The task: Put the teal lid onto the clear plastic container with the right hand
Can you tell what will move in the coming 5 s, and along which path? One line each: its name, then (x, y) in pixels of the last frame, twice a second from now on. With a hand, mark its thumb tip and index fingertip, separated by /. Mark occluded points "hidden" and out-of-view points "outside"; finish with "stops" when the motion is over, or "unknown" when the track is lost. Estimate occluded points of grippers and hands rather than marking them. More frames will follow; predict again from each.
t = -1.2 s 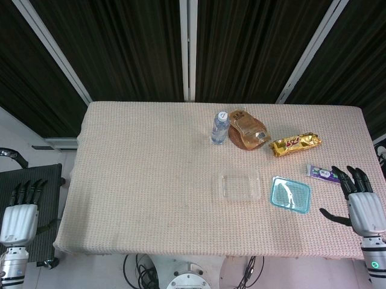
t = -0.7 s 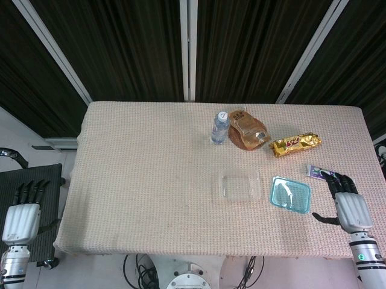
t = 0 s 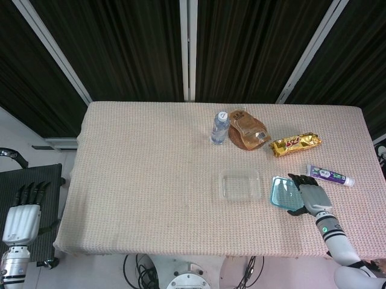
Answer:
teal plastic lid: (290, 194) (290, 194) (291, 193) (277, 187) (246, 184) (239, 185) stops
right robot hand: (288, 211)/(288, 174) (286, 211)/(288, 174) (288, 209)/(289, 171) (277, 205)/(273, 165) (250, 201)/(236, 162) (240, 202)/(230, 165) (239, 202)/(231, 163) (239, 200)/(233, 162) (238, 201)/(233, 162) (238, 202)/(231, 164) (239, 210)/(227, 171)

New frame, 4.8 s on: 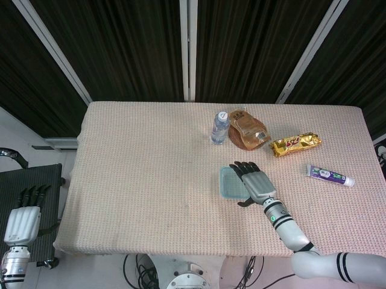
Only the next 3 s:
right robot hand: (238, 204)/(230, 165) (240, 219)/(224, 181) (239, 225)/(222, 189) (238, 221)/(222, 184) (240, 209)/(226, 171) (235, 203)/(222, 166) (234, 204)/(221, 167)

